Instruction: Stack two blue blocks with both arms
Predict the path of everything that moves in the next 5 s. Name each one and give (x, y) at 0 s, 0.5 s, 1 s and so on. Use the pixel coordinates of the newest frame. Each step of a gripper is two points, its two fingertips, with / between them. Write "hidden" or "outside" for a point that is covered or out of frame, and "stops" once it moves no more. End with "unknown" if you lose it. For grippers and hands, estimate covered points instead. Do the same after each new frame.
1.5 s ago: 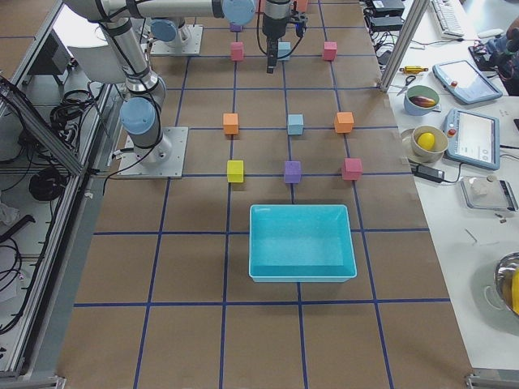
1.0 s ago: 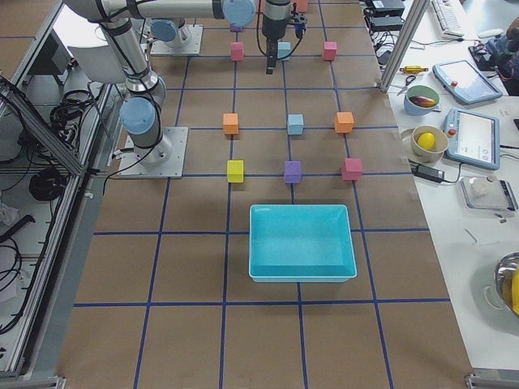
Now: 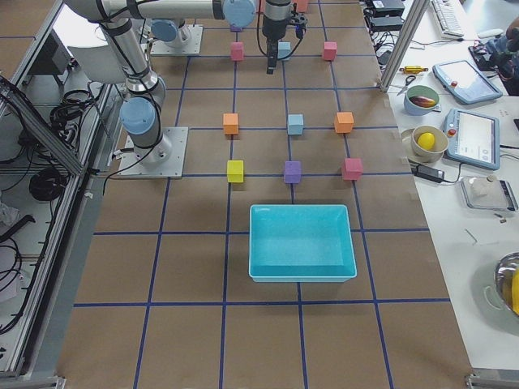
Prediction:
light blue block: (295, 124) (295, 124) (295, 124) (295, 124) (295, 124) (297, 122) (301, 114) (302, 96) (292, 86) (289, 83) (288, 83)
left gripper: (270, 74)/(272, 66) (278, 83)/(280, 74) (287, 92)/(288, 83) (291, 106)/(291, 96) (293, 121)/(294, 111) (296, 129)/(297, 119) (299, 119)/(301, 111) (299, 100)/(301, 92) (291, 90)/(292, 82) (288, 86)/(290, 78) (289, 85)/(290, 77)

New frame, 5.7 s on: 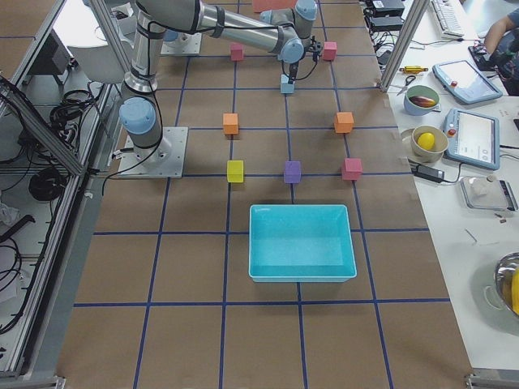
light blue block: hidden hidden (284, 51) (284, 51) (284, 52) (287, 55) (290, 59) (289, 65) (289, 71) stops
left gripper: (290, 83)/(291, 75) (287, 83)/(288, 75) (284, 83)/(285, 74) (280, 76)/(281, 67) (277, 70)/(278, 62) stops
right gripper: outside outside (285, 35)/(285, 27) (284, 46)/(284, 38) (284, 55)/(284, 47) (287, 58)/(287, 51) (289, 61)/(290, 55) (289, 68)/(289, 61) (289, 74)/(289, 67) (288, 75)/(289, 67) (289, 64)/(290, 56)

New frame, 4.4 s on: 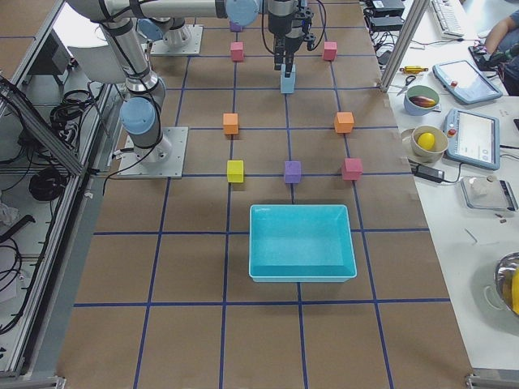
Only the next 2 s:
right gripper: (288, 77)/(289, 68) (289, 66)/(290, 58) (290, 55)/(290, 47) (289, 41)/(289, 33) (287, 28)/(287, 20)

